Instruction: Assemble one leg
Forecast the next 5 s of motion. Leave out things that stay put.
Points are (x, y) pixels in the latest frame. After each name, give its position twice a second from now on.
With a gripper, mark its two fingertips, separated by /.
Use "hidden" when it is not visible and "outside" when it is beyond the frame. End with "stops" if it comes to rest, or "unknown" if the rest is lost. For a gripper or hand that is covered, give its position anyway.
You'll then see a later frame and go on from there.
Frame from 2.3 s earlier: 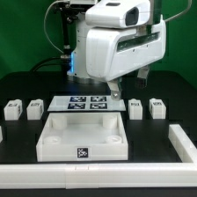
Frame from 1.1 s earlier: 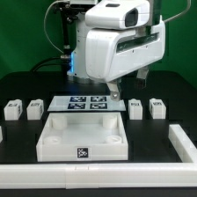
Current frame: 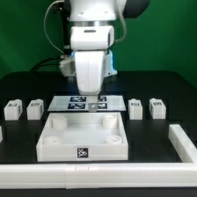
white square tabletop: (83, 137) (83, 137) (83, 137) (85, 135) (87, 135) (109, 139) (133, 145) (135, 146) stops
gripper: (92, 109)/(94, 100) (85, 116)/(83, 107) (86, 123)/(85, 112) (85, 118)/(85, 117) (85, 118)/(85, 117) (108, 121)/(108, 120) (130, 127)/(129, 126) (130, 127)/(130, 126) (131, 131)/(129, 121) (131, 126)/(130, 115) (127, 103)/(129, 96)

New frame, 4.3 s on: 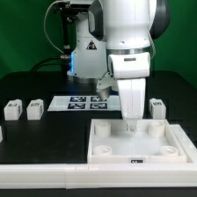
gripper: (132, 130)/(129, 120) (128, 106)/(129, 98) (124, 103)/(131, 96) (119, 103)/(142, 98) (142, 100)/(169, 97) (151, 100)/(178, 97) (148, 98)/(175, 96) (148, 100)/(174, 98) (149, 107)/(176, 105) (147, 112)/(173, 110) (154, 111)/(166, 110)

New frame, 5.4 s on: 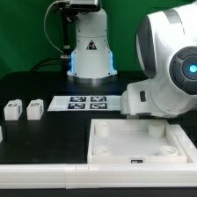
white table leg: hidden hidden hidden (154, 85) (152, 81) (155, 77) (168, 78) (168, 84) (172, 95) (173, 105) (172, 115)
gripper: (154, 111)/(165, 110) (154, 111)/(165, 110) (151, 86)/(163, 85) (153, 90)/(165, 89) (143, 78)/(157, 76) (140, 74)/(155, 72) (160, 73)/(176, 70) (159, 76)/(175, 72) (163, 86)/(181, 83) (161, 105)/(178, 102) (161, 111)/(178, 108)

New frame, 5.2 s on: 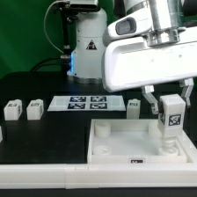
white table leg: (171, 119) (172, 125) (171, 131) (170, 132) (170, 132) (170, 132) (170, 132) (170, 132) (171, 132) stops
gripper: (162, 111)/(179, 108) (162, 119)/(179, 116) (162, 125)/(179, 122) (161, 125)/(178, 122) (152, 115)/(188, 109) (147, 108)/(184, 102) (144, 111)/(181, 103) (153, 114)/(190, 105) (162, 120)/(186, 114) (164, 119)/(181, 115) (163, 118)/(182, 118)

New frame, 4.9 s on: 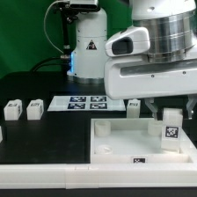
gripper: (163, 118)/(182, 117) (165, 117)/(179, 121) (160, 116)/(191, 121) (157, 122)/(195, 116) (156, 127)/(188, 118) (164, 125)/(179, 122) (161, 124)/(179, 124) (164, 124)/(177, 127) (156, 122)/(189, 128) (153, 129)/(193, 125) (158, 131)/(191, 124)

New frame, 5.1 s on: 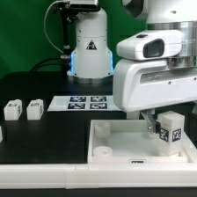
gripper: (158, 131)/(190, 124) (167, 128)/(183, 126) (165, 126)/(182, 129) (162, 125)/(187, 131) (155, 129)/(194, 128) (159, 132)/(186, 125) (163, 131)/(182, 126) (165, 127)/(183, 128) (165, 127)/(181, 131) (159, 126)/(192, 133) (157, 129)/(194, 128)

